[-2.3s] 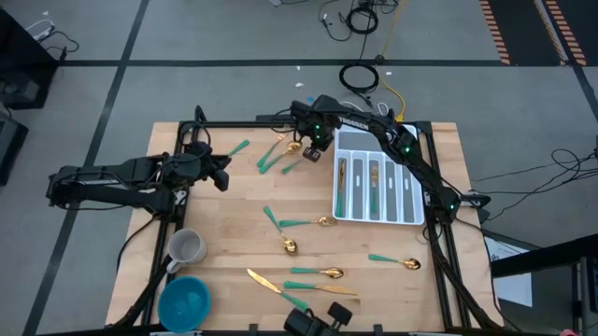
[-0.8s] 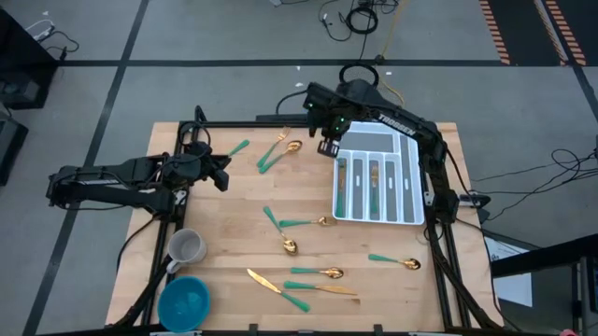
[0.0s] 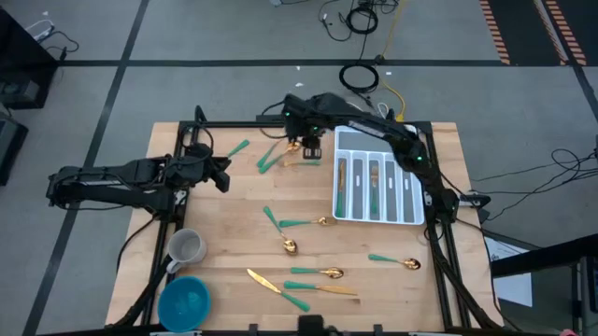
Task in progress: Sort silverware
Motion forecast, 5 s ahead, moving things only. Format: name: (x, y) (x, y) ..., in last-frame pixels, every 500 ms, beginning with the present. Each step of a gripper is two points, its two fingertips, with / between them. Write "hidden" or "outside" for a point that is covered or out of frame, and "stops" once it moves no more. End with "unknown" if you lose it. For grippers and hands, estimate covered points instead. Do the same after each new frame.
robot's right gripper: (307, 141)/(307, 132) (275, 143)/(279, 135) (281, 162)/(285, 153) (294, 162)/(296, 154) (299, 161)/(300, 153) (296, 160)/(297, 153) (294, 160)/(293, 152) (284, 163)/(280, 155) (275, 172)/(271, 162) (278, 164)/(277, 153) (277, 158)/(277, 156)

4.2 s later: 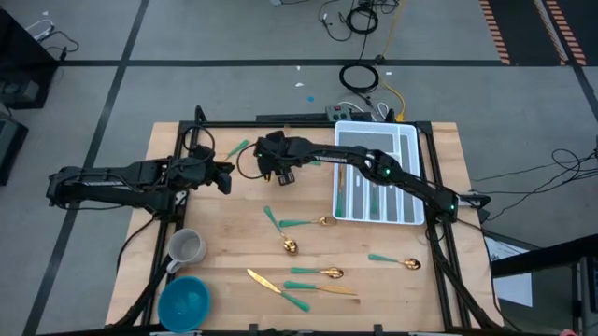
green-handled gold fork: (299, 163) (299, 163) (299, 163) (299, 163) (300, 162) hidden hidden hidden (305, 143) hidden hidden
robot's left gripper: (232, 164)/(235, 166) (232, 164)/(235, 166) (232, 164)/(235, 166) (232, 164)/(235, 166) (231, 165)/(234, 168) (231, 166)/(234, 168) (230, 165)/(233, 167) (230, 165)/(233, 167) (231, 165)/(234, 167) (248, 155)/(249, 158) (249, 157)/(250, 160)
robot's right gripper: (276, 163)/(274, 153) (277, 162)/(277, 154) (278, 160)/(278, 160) (268, 154)/(268, 153) (276, 154)/(281, 145) (277, 161)/(282, 153) (288, 154)/(288, 154) (282, 152)/(282, 152) (291, 127)/(291, 127) (303, 148)/(303, 148) (341, 184)/(341, 184)

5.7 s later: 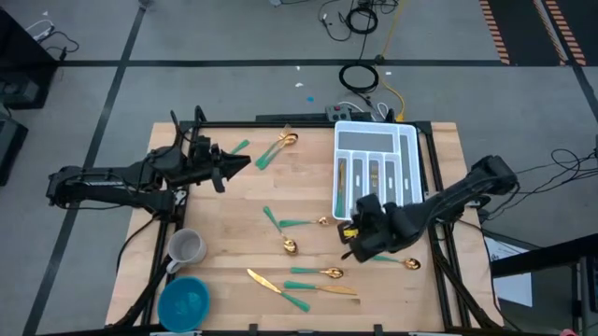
green-handled gold fork: hidden hidden hidden (351, 254) (352, 254) (353, 255) (355, 255) (349, 246) (345, 222) (361, 181) (374, 190)
robot's left gripper: (251, 157)/(251, 160) (254, 157)/(255, 159) (259, 167)/(260, 169) stops
robot's right gripper: (353, 216)/(353, 216) (335, 237)/(335, 237) (327, 245)/(330, 243) (325, 244)/(330, 237) (334, 223)/(331, 216) (331, 235)/(326, 228) (331, 240)/(328, 235) (328, 236)/(328, 236) (327, 204)/(327, 204) (356, 148)/(356, 148) (366, 167)/(366, 167)

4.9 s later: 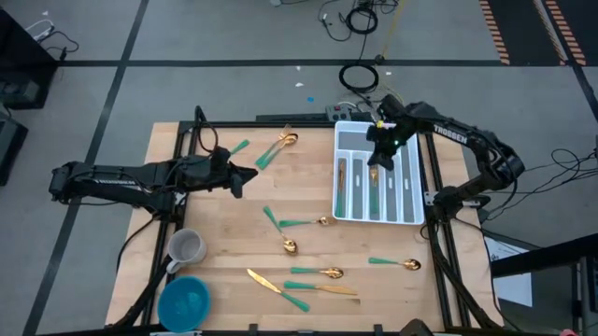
green-handled gold spoon: (394, 262) (394, 262) (394, 262) (394, 262) (394, 262) (394, 262) (394, 262) (395, 261) (396, 262) (391, 286) (396, 288)
robot's right gripper: (367, 164)/(367, 164) (371, 169)/(371, 169) (371, 165)/(373, 162) (369, 152)/(372, 145) (401, 207)/(407, 199) (397, 251)/(402, 242) (399, 264)/(402, 253) (402, 265)/(404, 253) (403, 263)/(404, 263) (401, 300)/(401, 300) (399, 287)/(399, 287)

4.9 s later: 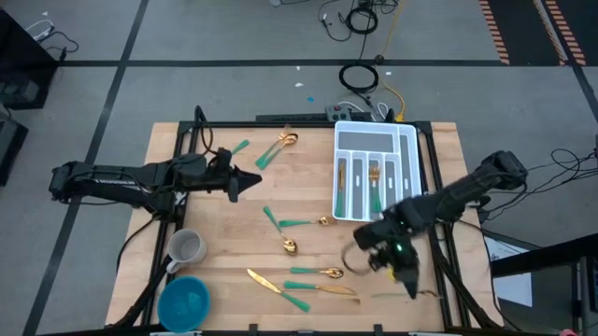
green-handled gold spoon: (406, 295) (355, 259) (344, 252) (332, 245) (327, 231) (323, 214) (340, 222) (349, 236) (352, 248) (351, 256) (351, 255)
robot's left gripper: (261, 177)/(262, 179) (271, 180)/(271, 182) (296, 212)/(296, 217) (290, 209)/(291, 214) (288, 209)/(288, 214) (287, 208)/(288, 213) (286, 208)/(287, 213) stops
robot's right gripper: (411, 298)/(411, 298) (361, 264)/(361, 264) (328, 241)/(328, 241) (330, 242)/(330, 242) (323, 244)/(323, 244) (317, 215)/(317, 215) (333, 222)/(333, 222) (352, 234)/(352, 234) (353, 256)/(354, 251) (364, 268)/(365, 256) (364, 270)/(367, 259)

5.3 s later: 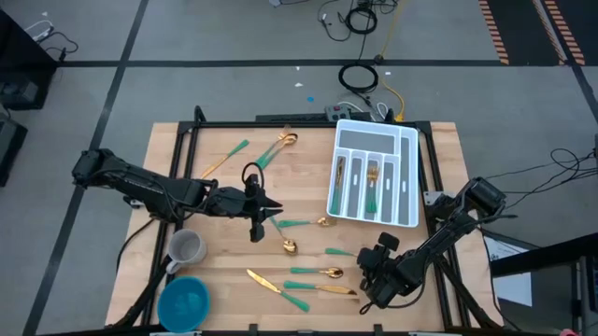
green-handled gold spoon: (351, 255) (351, 266) (351, 284) (353, 261) (354, 259) (355, 259) (355, 259) (355, 258) (354, 258) (353, 258) (351, 252)
robot's right gripper: (366, 264)/(370, 256) (373, 268)/(373, 268) (369, 283)/(369, 283) (370, 264)/(370, 264) (366, 264)/(371, 257) (370, 266)/(378, 264) (369, 272)/(379, 272) (371, 271)/(374, 271) (371, 270)/(371, 270) (370, 271)/(370, 271) (363, 276)/(363, 276)

